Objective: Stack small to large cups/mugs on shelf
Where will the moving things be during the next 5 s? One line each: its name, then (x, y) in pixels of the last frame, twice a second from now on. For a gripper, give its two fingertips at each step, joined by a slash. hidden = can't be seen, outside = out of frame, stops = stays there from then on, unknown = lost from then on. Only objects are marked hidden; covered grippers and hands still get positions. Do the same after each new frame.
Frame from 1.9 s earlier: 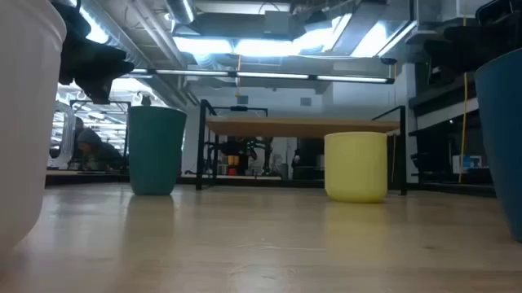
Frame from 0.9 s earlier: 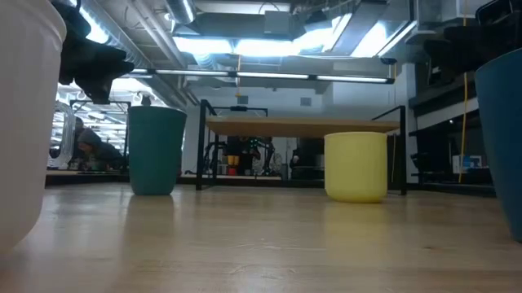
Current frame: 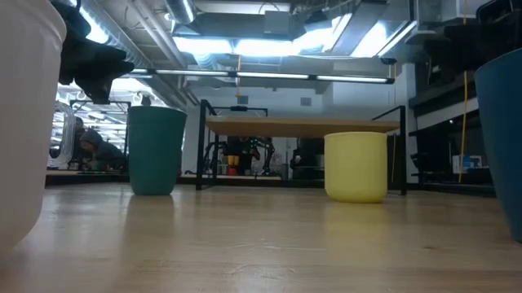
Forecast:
robot's left gripper: (133, 68)/(126, 59) (133, 68)/(126, 59) (136, 64)/(130, 55) (139, 41)/(130, 25) (142, 42)/(136, 23) (153, 36)/(151, 18) (188, 31)/(190, 15) (199, 33)/(200, 18) stops
robot's right gripper: (446, 29)/(425, 41) (452, 5)/(429, 22) (447, 2)/(419, 27) outside/(419, 23) outside/(425, 8) outside/(407, 23) (430, 17)/(416, 41) outside outside outside outside

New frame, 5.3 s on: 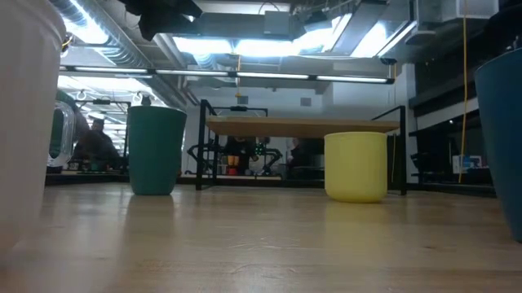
small clear mug: hidden hidden hidden (418, 12) (349, 58) (308, 88) (310, 97) stops
robot's right gripper: outside outside outside outside (321, 58)/(321, 58) (309, 95)/(309, 95) (311, 96)/(311, 96) (308, 95)/(310, 96) (319, 57)/(321, 62) (348, 39)/(351, 46) (343, 86)/(346, 91)

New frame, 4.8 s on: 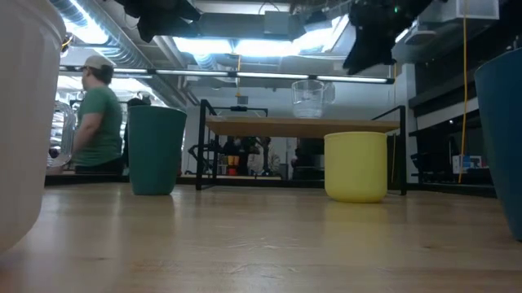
small clear mug: (311, 98) (311, 98) (311, 98) (311, 98) (303, 87) (290, 67) (262, 75) (240, 96) (237, 100) stops
robot's right gripper: (342, 70)/(346, 77) (337, 88)/(340, 93) (330, 88)/(334, 93) (326, 96)/(329, 98) (325, 94)/(326, 94) (308, 63)/(309, 63) (270, 67)/(271, 67) (255, 92)/(255, 93) (253, 98)/(253, 99) (252, 97)/(254, 99) (253, 86)/(257, 92)

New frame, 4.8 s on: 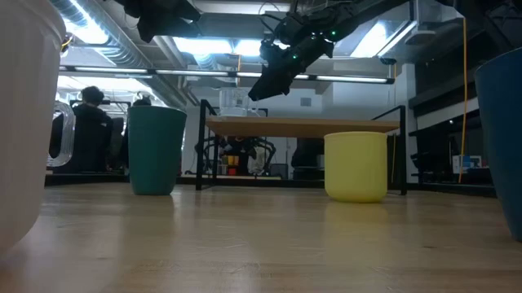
robot's left gripper: (198, 35)/(199, 20) (198, 35)/(199, 20) (198, 35)/(199, 20) (198, 35)/(199, 20) (185, 15)/outside (133, 20)/outside (46, 68)/(40, 39) outside (4, 109)/outside (1, 131)/outside outside
robot's right gripper: (250, 95)/(253, 99) (264, 76)/(267, 83) (287, 64)/(289, 72) (329, 5)/(329, 18) outside/(351, 2) outside/(335, 18) (338, 14)/(328, 34) (334, 21)/(324, 40) stops

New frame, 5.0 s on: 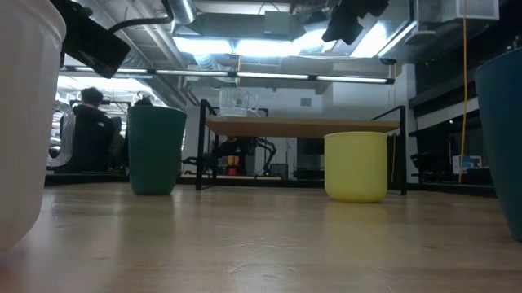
tall clear footed mug: (23, 149) (25, 149) (30, 145) (89, 77) (158, 41) (210, 52) (242, 69) (242, 82) (242, 84) (240, 86) (236, 93)
robot's left gripper: outside (18, 152)/(14, 155) (13, 152)/(13, 152) (61, 71)/(61, 71) (183, 36)/(183, 36) (220, 49)/(220, 49) (230, 77)/(230, 77) (231, 85)/(231, 85) (229, 86)/(229, 86) (227, 88)/(227, 88) (222, 95)/(222, 95)
robot's right gripper: (333, 20)/(324, 39) (333, 20)/(323, 39) (330, 29)/(321, 44) (335, 33)/(326, 48) (348, 39)/(338, 54) (375, 18)/(363, 36) outside/(386, 19) outside/(391, 21) stops

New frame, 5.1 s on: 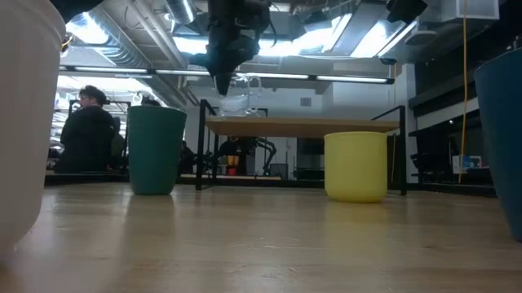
robot's left gripper: (222, 95)/(222, 95) (219, 96)/(221, 96) (230, 74)/(235, 73) (225, 17)/(229, 13) outside outside outside (168, 6)/(167, 1) (178, 19)/(181, 11) (176, 21)/(178, 14) (148, 50)/(151, 45)
robot's right gripper: outside/(390, 20) outside/(390, 20) outside/(390, 20) (405, 0)/(392, 22) (394, 7)/(390, 28) outside/(399, 19) outside/(404, 12) outside/(407, 10) outside/(404, 14) (380, 37)/(374, 55) (360, 82)/(355, 91)

